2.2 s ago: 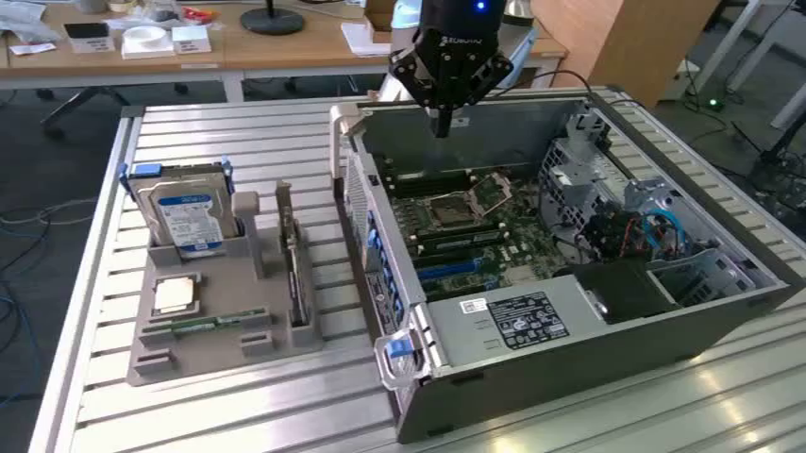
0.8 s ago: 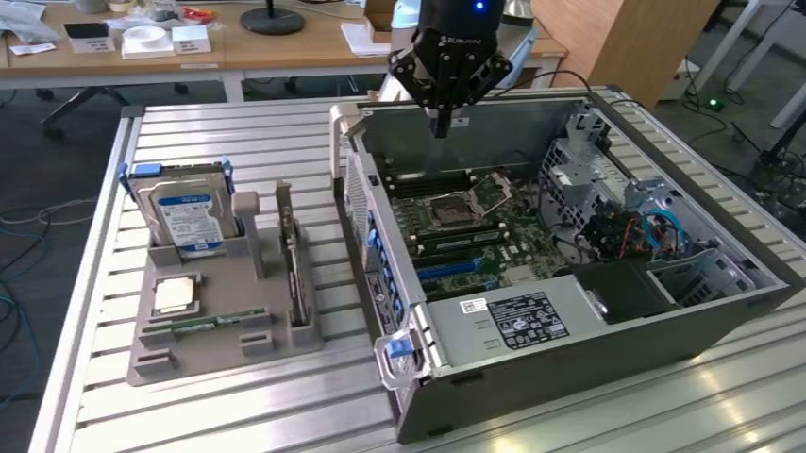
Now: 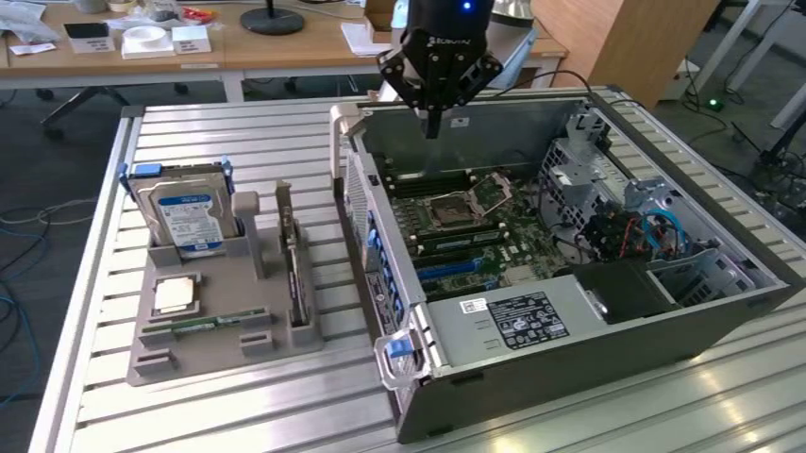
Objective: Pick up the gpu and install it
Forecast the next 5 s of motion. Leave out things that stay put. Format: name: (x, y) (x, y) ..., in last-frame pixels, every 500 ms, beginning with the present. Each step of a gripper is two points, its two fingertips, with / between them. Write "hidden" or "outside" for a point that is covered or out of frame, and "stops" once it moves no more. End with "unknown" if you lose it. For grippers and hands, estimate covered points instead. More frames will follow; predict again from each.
gripper: (427, 135)/(427, 135) (421, 135)/(421, 135) (414, 136)/(414, 136) (407, 137)/(406, 137) (399, 138)/(399, 138) (393, 139)/(393, 139) (386, 139)/(386, 139) (379, 140)/(378, 140) (373, 141)/(373, 141) (368, 141)/(368, 141) (363, 142)/(362, 142)

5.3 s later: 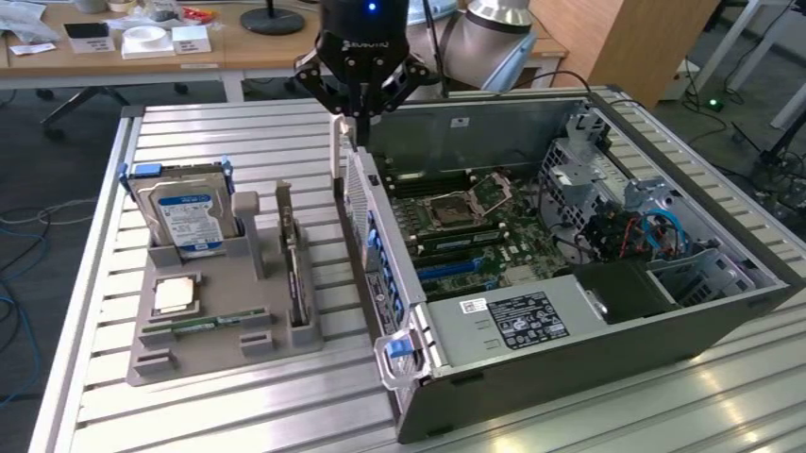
gripper: (360, 142)/(359, 142) (354, 143)/(353, 143) (349, 143)/(349, 143) (346, 144)/(346, 144) (346, 144)/(345, 144) (345, 144)/(345, 144) (343, 144)/(343, 144) stops

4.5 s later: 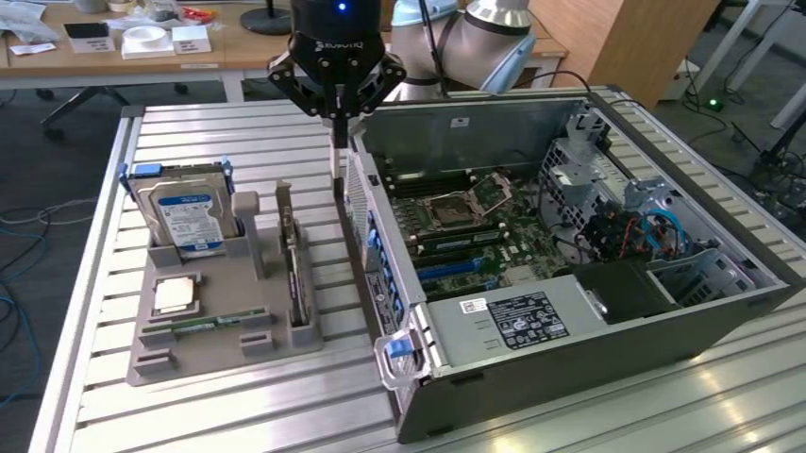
gripper: (339, 144)/(338, 144) (337, 145)/(336, 145) (336, 145)/(335, 145) (332, 145)/(332, 145) (327, 146)/(326, 146) (321, 146)/(321, 146) (316, 147)/(315, 147) (312, 147)/(311, 147) (308, 148)/(307, 148) stops

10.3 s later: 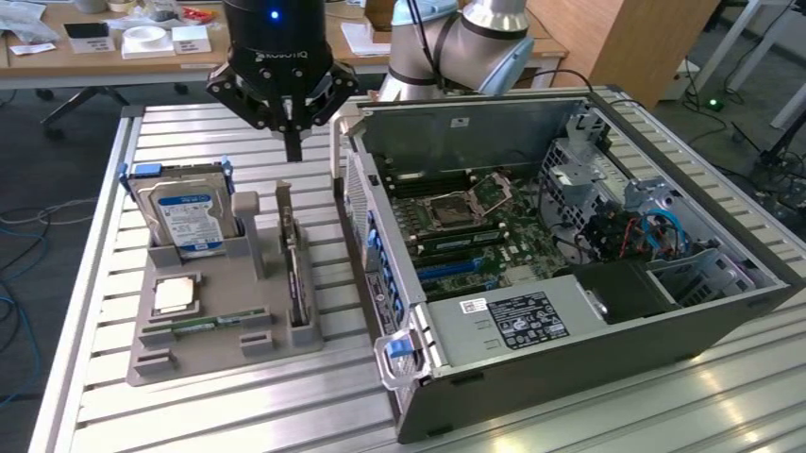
gripper: (294, 158)/(294, 158) (292, 160)/(291, 160) (291, 164)/(290, 164) (289, 167)/(289, 167) (288, 169)/(287, 169) (286, 170)/(285, 170) (280, 170)/(280, 170) (276, 172)/(276, 172) (275, 176)/(275, 176) (273, 180)/(272, 180) (270, 184)/(269, 184)

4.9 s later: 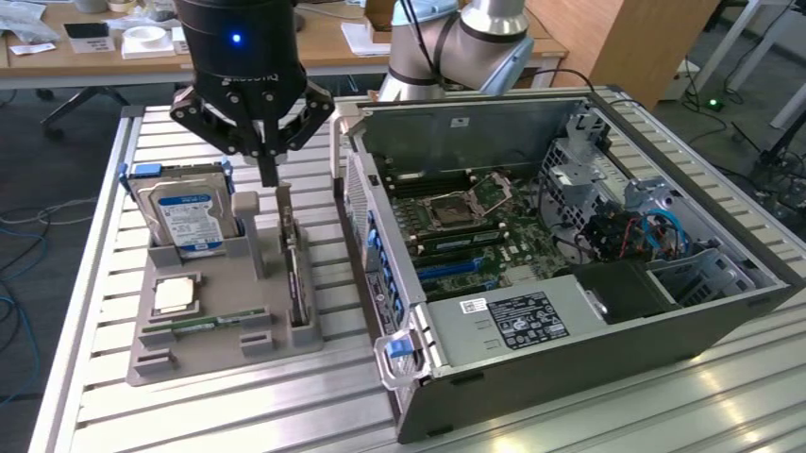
gripper: (270, 183)/(270, 183) (269, 186)/(268, 186) (269, 186)/(268, 186) (269, 186)/(268, 186) (269, 186)/(268, 186) (280, 185)/(257, 187) (286, 185)/(251, 187) stops

